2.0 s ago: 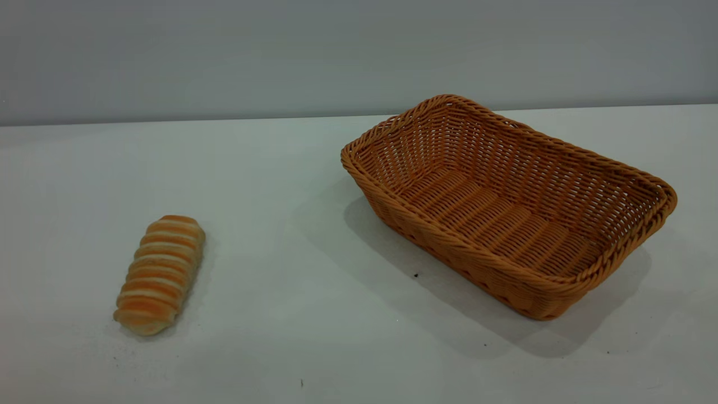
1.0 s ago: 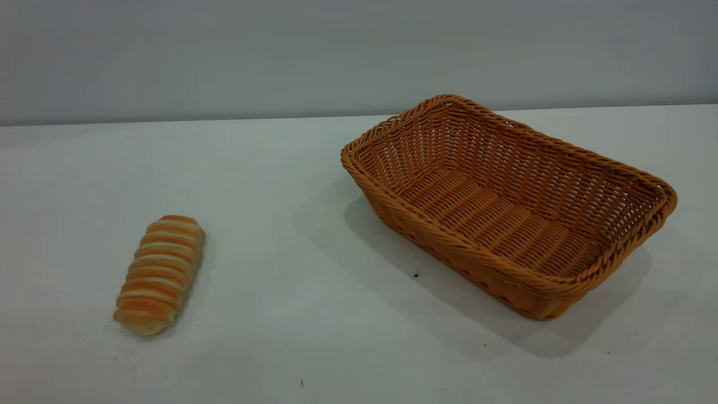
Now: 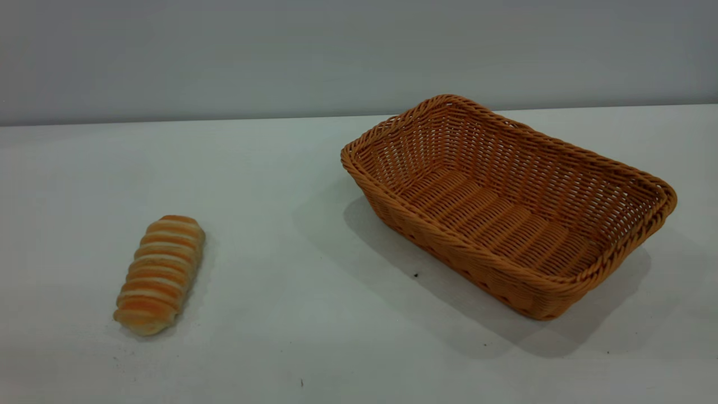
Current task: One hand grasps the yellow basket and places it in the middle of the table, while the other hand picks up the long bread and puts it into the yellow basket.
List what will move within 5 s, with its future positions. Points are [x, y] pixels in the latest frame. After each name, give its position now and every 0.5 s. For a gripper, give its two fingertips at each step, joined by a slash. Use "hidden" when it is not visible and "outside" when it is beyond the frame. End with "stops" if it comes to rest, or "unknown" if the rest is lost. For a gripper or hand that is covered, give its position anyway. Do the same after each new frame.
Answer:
yellow-brown wicker basket: [508, 208] [508, 208] [508, 208] [508, 208] [500, 206] [464, 209] [414, 224] [364, 240] [342, 247] stops
robot's right gripper: outside outside [640, 182]/[692, 207] [611, 223]/[658, 248] [590, 222]/[630, 246] [579, 226]/[586, 232] [473, 186]/[480, 190] [460, 225]/[471, 229] [487, 184]/[516, 201] [633, 154]/[665, 164] outside

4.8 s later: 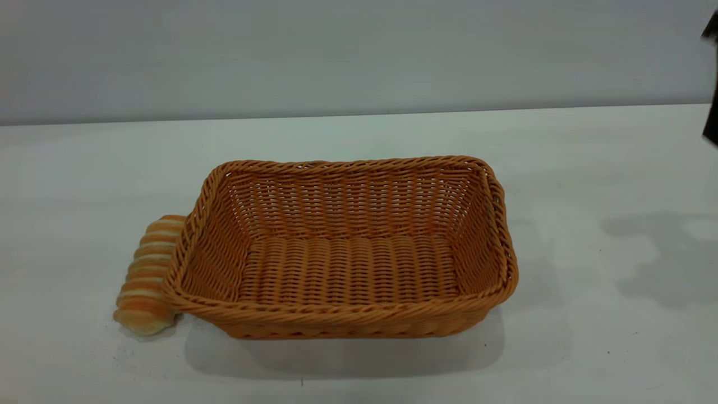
long striped bread: [159, 275] [159, 275] [159, 275] [158, 277] [159, 275] [141, 140] [195, 181] [249, 222] [289, 254] stops
robot's left gripper: outside outside/[49, 200] [109, 283]/[148, 278] [132, 307]/[168, 307] [147, 298]/[151, 298] [120, 166]/[125, 166] [223, 177]/[226, 179] [221, 156]/[256, 172] outside outside outside
robot's right gripper: outside outside [717, 106]/outside [717, 107]/outside outside outside outside outside outside outside outside

